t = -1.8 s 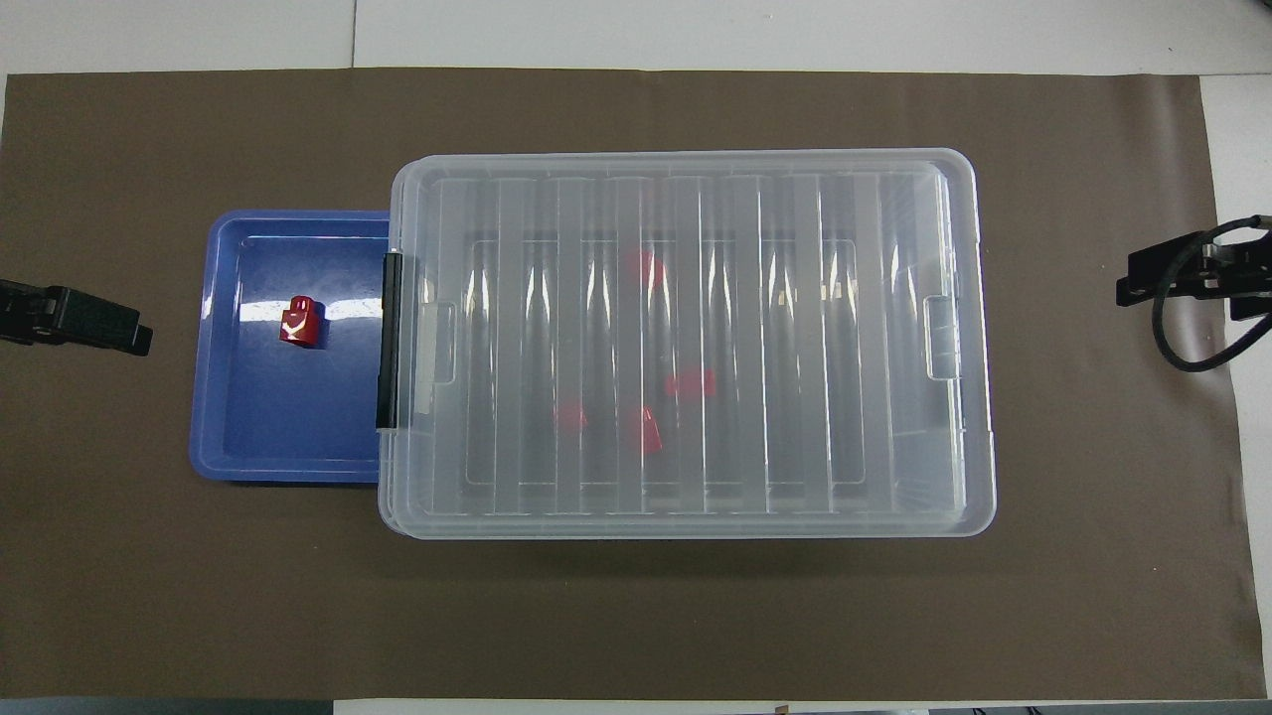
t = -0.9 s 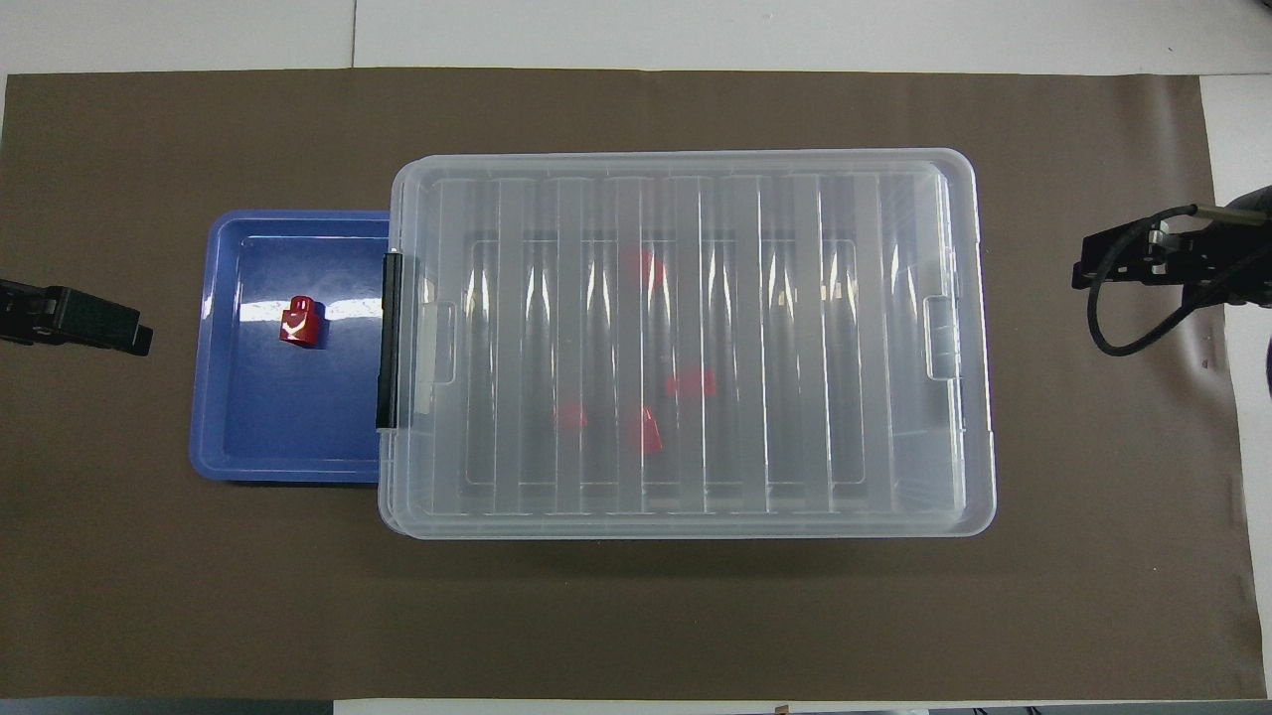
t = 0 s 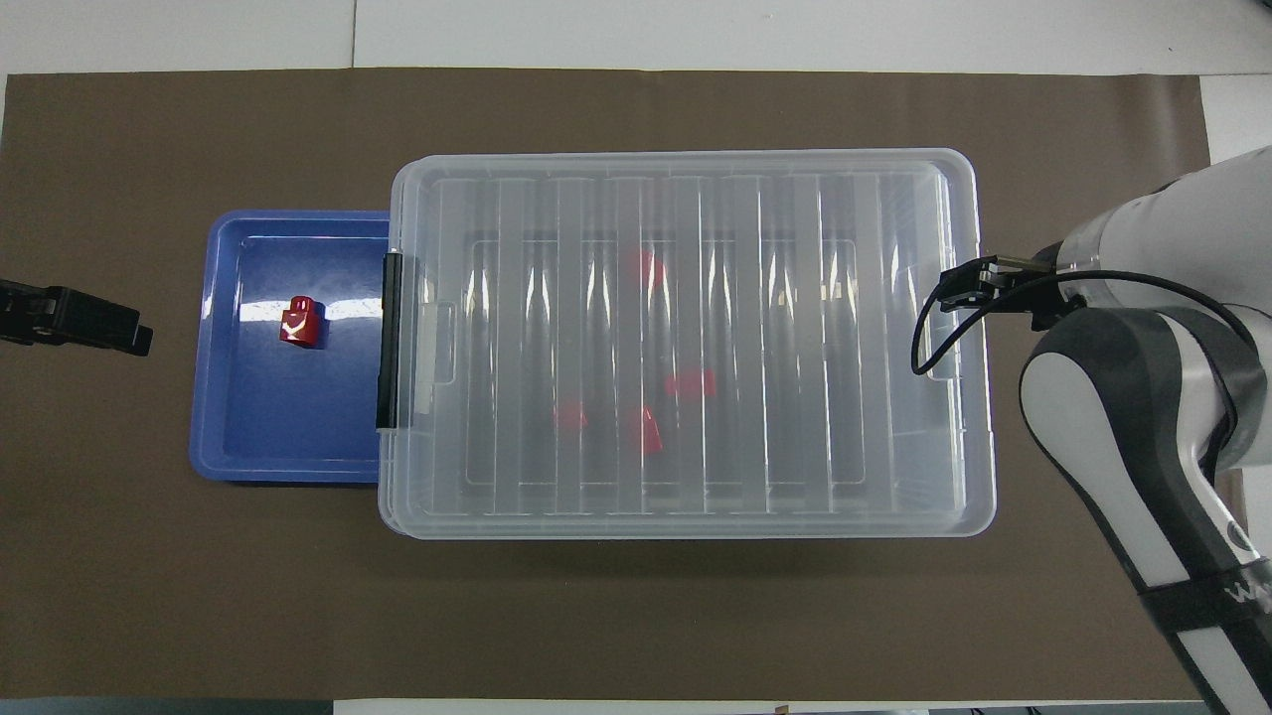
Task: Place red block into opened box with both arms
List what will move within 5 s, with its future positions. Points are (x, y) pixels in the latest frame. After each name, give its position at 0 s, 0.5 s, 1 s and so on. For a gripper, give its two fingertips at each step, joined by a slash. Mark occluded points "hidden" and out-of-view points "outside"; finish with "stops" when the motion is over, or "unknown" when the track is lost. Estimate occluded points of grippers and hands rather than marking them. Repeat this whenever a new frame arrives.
red block: (300, 322) (300, 322) (300, 322) (300, 322) (300, 322) (300, 322) (304, 321) (310, 322) (272, 300) (326, 293) (458, 307)
clear ribbed plastic lid: (690, 344) (707, 345) (740, 346) (784, 347) (816, 348) (845, 348) (870, 348) (890, 348) (899, 348) stops
robot's left gripper: (131, 338)/(22, 330) (131, 338)/(22, 330) (130, 338)/(21, 329) (165, 305)/(63, 298) (248, 320)/(163, 315) (302, 329)/(228, 324) (325, 326)/(268, 322) (314, 331)/(290, 329) (267, 316)/(239, 313) (317, 294)/(283, 294) (475, 319)/(443, 322)
robot's right gripper: (1036, 317)/(953, 300) (1043, 330)/(962, 317) (1092, 328)/(1010, 322) (1137, 326)/(1055, 324) (1169, 328)/(1087, 328) (1196, 330)/(1114, 330) (1222, 329)/(1139, 332) (1248, 331)/(1163, 335) (1259, 332)/(1174, 336) (1249, 292)/(1157, 296) (1205, 287)/(1099, 285)

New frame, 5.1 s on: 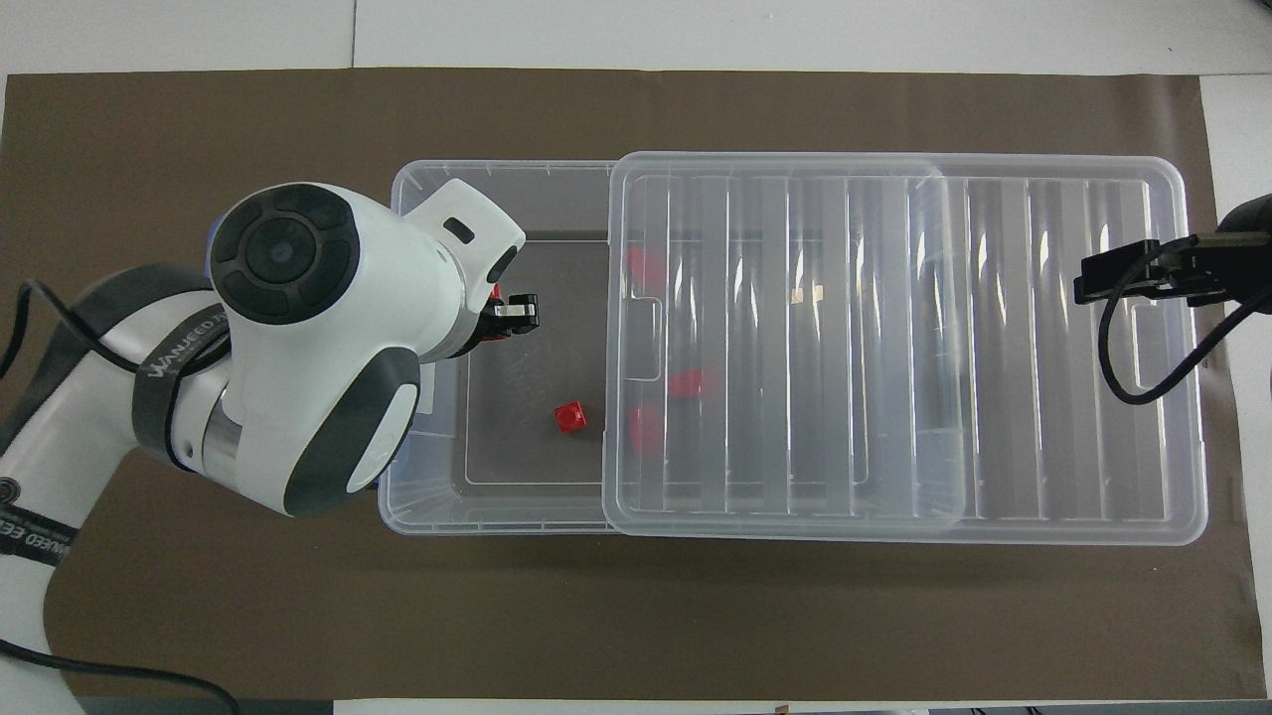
red block: (495, 312) hidden hidden (531, 314) stops
clear ribbed plastic lid: (902, 348) (902, 348) (902, 348) (902, 348) (902, 348) (902, 348) (902, 348) (902, 348) (896, 347) (855, 345) (781, 344)
robot's left gripper: (504, 320)/(472, 323) (545, 325)/(518, 329) (548, 321)/(523, 325) (553, 304)/(493, 316) (536, 307)/(457, 321) (464, 308)/(376, 323) (335, 291)/(242, 300) (242, 296)/(144, 297) (202, 295)/(97, 295) (184, 310)/(77, 308) (185, 310)/(78, 306)
robot's right gripper: (1193, 292)/(1087, 290) (1198, 294)/(1093, 291) (1198, 295)/(1093, 291) (1198, 295)/(1092, 292) (1199, 295)/(1094, 291) (1230, 283)/(1128, 278) (1257, 302)/(1238, 303) (1243, 311)/(1242, 311) (1206, 323)/(1205, 323) (1159, 315)/(1158, 315) (1069, 310)/(1068, 310)

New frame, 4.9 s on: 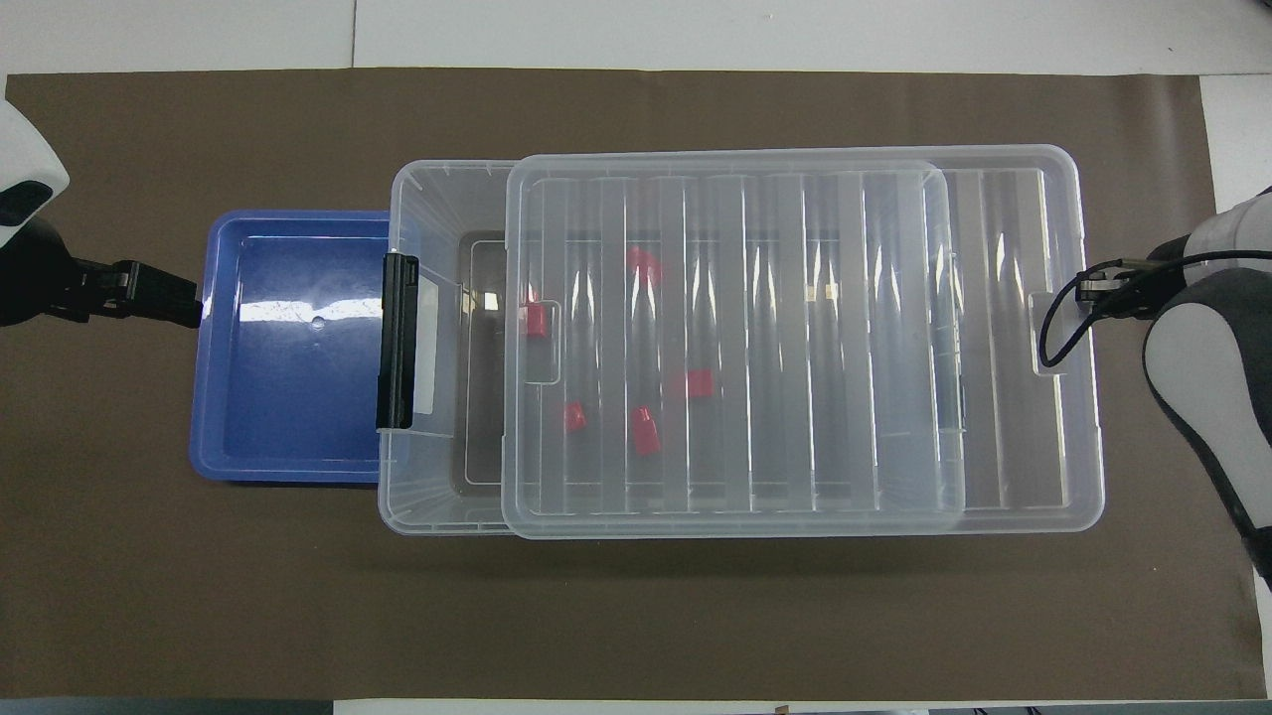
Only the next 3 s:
clear ribbed plastic lid: (797, 344) (745, 344) (719, 344) (698, 344) stops
robot's left gripper: (184, 310)/(78, 307) (180, 310)/(74, 305) (149, 310)/(43, 306) stops
robot's right gripper: (1092, 309)/(1092, 309) (1033, 311)/(1032, 311) (1001, 313)/(1000, 313) (991, 314)/(990, 314) (1032, 304)/(1012, 299) (1194, 330)/(1093, 309) (1228, 327)/(1117, 309)

